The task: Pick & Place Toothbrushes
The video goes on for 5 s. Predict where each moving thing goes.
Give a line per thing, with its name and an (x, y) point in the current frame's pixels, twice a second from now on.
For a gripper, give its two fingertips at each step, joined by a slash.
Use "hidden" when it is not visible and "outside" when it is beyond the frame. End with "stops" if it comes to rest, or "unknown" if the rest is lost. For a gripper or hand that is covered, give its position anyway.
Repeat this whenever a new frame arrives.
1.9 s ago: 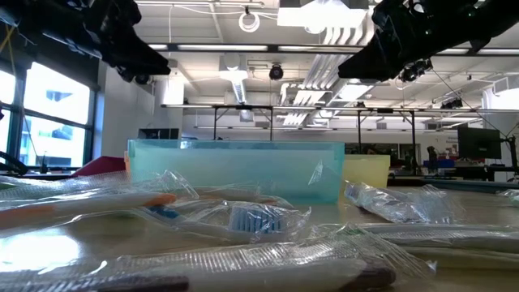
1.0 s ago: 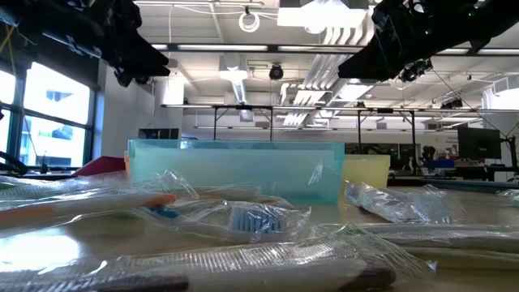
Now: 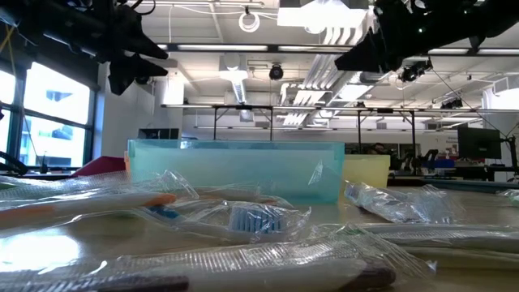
robot's left gripper: (167, 72)/(167, 58) (168, 76)/(170, 65) (167, 78)/(171, 64) (162, 87)/(167, 73) (143, 110)/(151, 98) (123, 145)/(132, 138) (117, 133)/(121, 130) (94, 120)/(94, 120) (96, 127)/(96, 127) (80, 148)/(97, 149) (84, 165)/(104, 167)
robot's right gripper: (335, 62)/(338, 66) (333, 29)/(337, 31) (335, 49)/(340, 50) (336, 59)/(341, 62) (336, 63)/(341, 65) (336, 63)/(341, 65) (336, 63)/(341, 65) (336, 64)/(341, 67) (336, 64)/(342, 68) (337, 66)/(342, 69) (337, 70)/(342, 73)

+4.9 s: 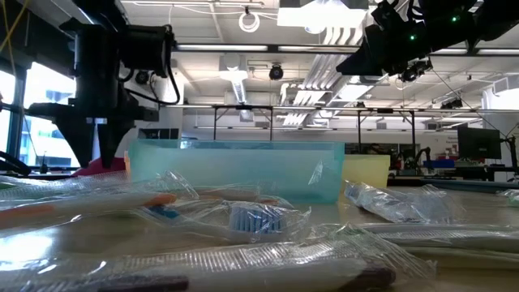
wrapped gray toothbrush: hidden hidden hidden hidden (94, 165) (115, 142) (159, 90) (191, 64) (208, 60) (219, 62) (221, 74)
robot's left gripper: (86, 164)/(106, 166) (79, 179)/(98, 181) (79, 187)/(98, 189) (86, 188)/(91, 188) (50, 173)/(56, 174) (86, 148)/(90, 148) (146, 101)/(148, 100) (179, 64)/(181, 61) (195, 80)/(196, 76) (188, 81)/(188, 77) (189, 100)/(189, 97)

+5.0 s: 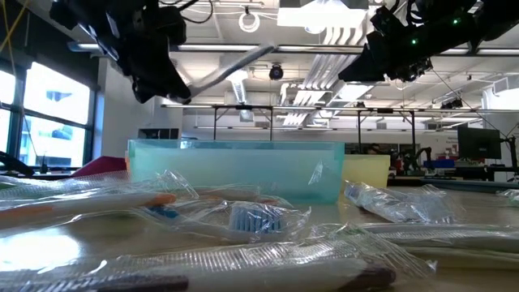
wrapped gray toothbrush: (221, 74) (229, 91) (231, 112) (231, 139) hidden hidden hidden hidden hidden hidden hidden
robot's left gripper: (189, 100)/(189, 97) (183, 113)/(183, 111) (185, 132)/(185, 131) (183, 160)/(183, 159) (181, 174)/(180, 173) (180, 174)/(180, 173) (180, 174)/(180, 172) (213, 127)/(212, 124) (250, 100)/(251, 95) (264, 69)/(265, 63) (228, 51)/(228, 47)

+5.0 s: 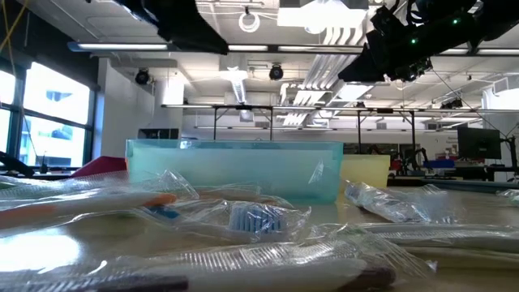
robot's left gripper: (228, 51)/(228, 47) (197, 63)/(196, 61) (184, 57)/(181, 56) (173, 43)/(170, 43) (168, 50)/(166, 50) stops
robot's right gripper: (339, 77)/(344, 80) (339, 77)/(344, 80) (339, 77)/(344, 80) (338, 74)/(343, 78) (337, 52)/(340, 57) (383, 87)/(382, 94) (477, 112)/(467, 125) outside outside outside outside

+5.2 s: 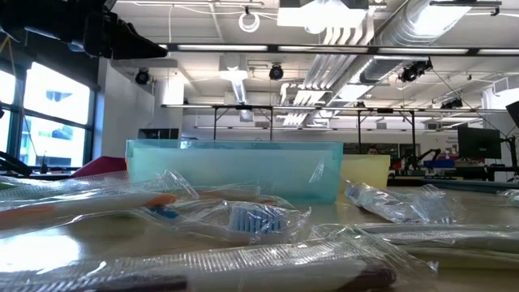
wrapped green toothbrush: hidden (516, 197) (511, 194) (480, 174) (428, 145) (360, 102) (295, 52) (280, 44) (274, 43) stops
robot's left gripper: (167, 52)/(166, 52) (167, 52)/(166, 53) (167, 52)/(166, 53) (167, 52)/(166, 52) (169, 41)/(169, 38) (177, 58)/(178, 55) (205, 41)/(201, 34) (231, 24)/(227, 16) (249, 27)/(247, 20) (251, 26)/(250, 19) (269, 24)/(269, 17)
robot's right gripper: outside outside outside outside (454, 159)/(454, 159) (373, 117)/(373, 117) (303, 69)/(303, 69) (288, 62)/(288, 62) (281, 67)/(281, 67) (278, 62)/(279, 63) (278, 62)/(278, 62)

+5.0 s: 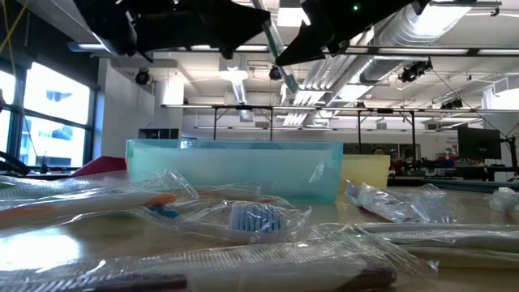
robot's left gripper: (269, 24)/(269, 17) (271, 22)/(271, 21) (271, 23)/(271, 22) (270, 30)/(270, 29) (241, 60)/(241, 58) (213, 104)/(214, 103) (209, 145)/(210, 144) (206, 157)/(209, 155) (207, 152)/(214, 148) (212, 148)/(218, 144) (211, 129)/(216, 125)
robot's right gripper: (278, 62)/(278, 62) (278, 62)/(278, 62) (278, 62)/(278, 62) (274, 52)/(281, 56) (287, 62)/(298, 62) (288, 64)/(299, 65) stops

